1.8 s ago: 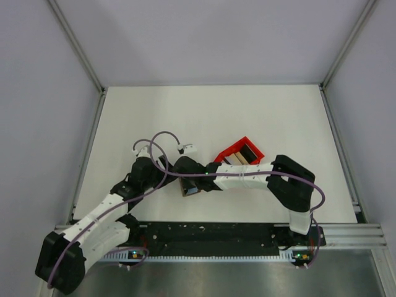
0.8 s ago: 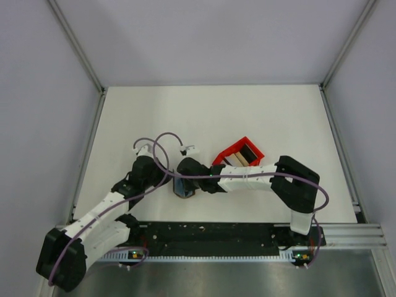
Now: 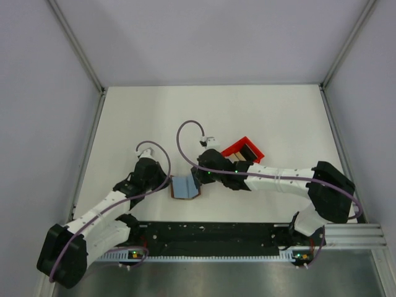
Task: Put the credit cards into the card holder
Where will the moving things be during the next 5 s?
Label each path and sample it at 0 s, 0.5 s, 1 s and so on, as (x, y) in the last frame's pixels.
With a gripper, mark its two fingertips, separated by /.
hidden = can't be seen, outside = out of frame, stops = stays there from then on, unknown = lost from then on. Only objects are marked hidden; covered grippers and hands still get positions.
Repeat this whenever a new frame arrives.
black credit card: (196, 178) (200, 176) (194, 168) hidden hidden hidden hidden (204, 182) (199, 181) (191, 178) (188, 177)
robot's right gripper: (197, 175)/(197, 175) (202, 172)/(202, 172) (194, 165)/(194, 165) (198, 170)/(198, 170) (200, 175)/(200, 175) (209, 181)/(209, 181) (208, 179)/(208, 179) (200, 179)/(200, 179) (199, 181)/(199, 181) (192, 172)/(192, 172) (189, 175)/(189, 175)

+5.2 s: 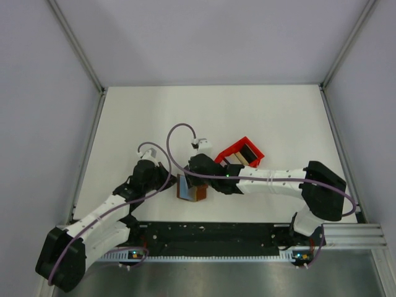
black credit card: (189, 177) (184, 178) (190, 180) (198, 182) (202, 184) (200, 184) (198, 184) (195, 183) (195, 184) (194, 185) (191, 185)
robot's right gripper: (188, 175)/(188, 175) (183, 175)/(183, 175) (189, 177)/(189, 177) (202, 184)/(202, 184) (200, 183)/(200, 183) (201, 183)/(201, 183) (196, 182)/(196, 182) (195, 180)/(195, 180) (192, 183)/(193, 184) (196, 184)/(199, 185) (193, 186)/(193, 186)

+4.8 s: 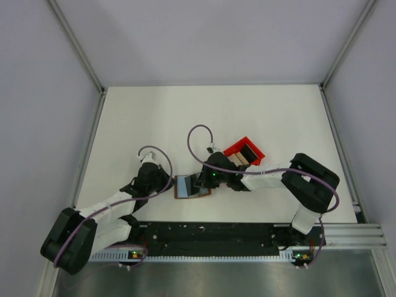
black credit card: (192, 185) (189, 186) (188, 187) (186, 188) stops
robot's right gripper: (195, 185)/(195, 185) (192, 187)/(192, 187) (189, 189)/(189, 189) (189, 187)/(194, 189) (185, 188)/(190, 189) (187, 189)/(193, 189) (183, 192)/(188, 192) (184, 184)/(191, 183) (218, 152)/(225, 152) (243, 152)/(250, 151) (250, 152)/(258, 150)

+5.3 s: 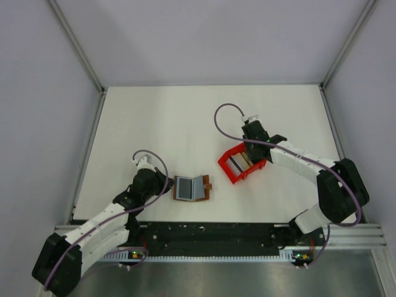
red plastic bin: (243, 162) (237, 162) (232, 162) (228, 162) (227, 163) (225, 163) (225, 163) (225, 163) (225, 163) (220, 164) (214, 166)
dark grey credit card: (253, 155) (246, 157) (239, 158) (233, 159) (234, 159) (237, 157) hidden hidden hidden hidden (223, 161)
robot's right gripper: (253, 154)/(260, 152) (254, 156)/(257, 155) (245, 158)/(245, 157) (235, 159)/(236, 159) (234, 159)/(234, 159) (235, 153)/(235, 153) (232, 157)/(234, 156) (228, 159)/(231, 158) (225, 163)/(234, 160) (225, 160)/(226, 160) (220, 160)/(221, 160)

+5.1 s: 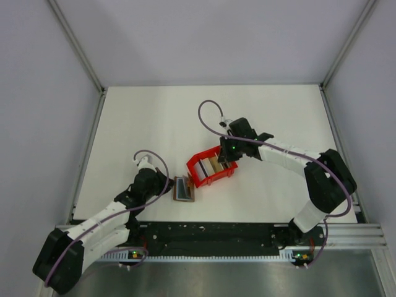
dark grey credit card: (223, 161) (222, 162) (220, 162) (218, 163) (217, 163) (216, 164) (212, 166) stops
robot's right gripper: (219, 161)/(219, 161) (214, 164)/(215, 164) (215, 163)/(215, 163) (213, 162)/(213, 162) (211, 163)/(211, 163) (211, 163)/(211, 163) (204, 170)/(204, 170) (202, 169)/(208, 168) (196, 172)/(202, 172) stops

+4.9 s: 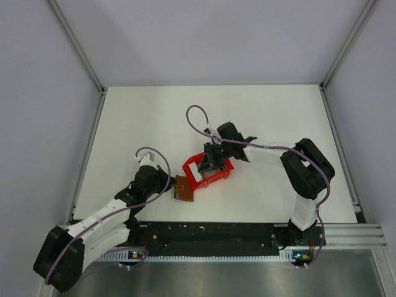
red plastic bin: (208, 169) (208, 168) (208, 168) (208, 168) (208, 167) (208, 166) (215, 163) (226, 157) (230, 155) (234, 153) (236, 152)
dark grey credit card: (210, 168) (212, 165) (212, 165) (212, 165) (210, 158) (202, 158) (204, 167) (211, 164) (204, 167) (196, 170) (192, 171)
robot's right gripper: (198, 171)/(199, 171) (205, 165)/(205, 165) (206, 167)/(206, 167) (205, 169)/(205, 169) (210, 155)/(210, 155) (200, 161)/(200, 161) (202, 169)/(202, 169) (217, 164)/(217, 164) (207, 176)/(207, 176) (200, 167)/(200, 167) (191, 173)/(191, 173)

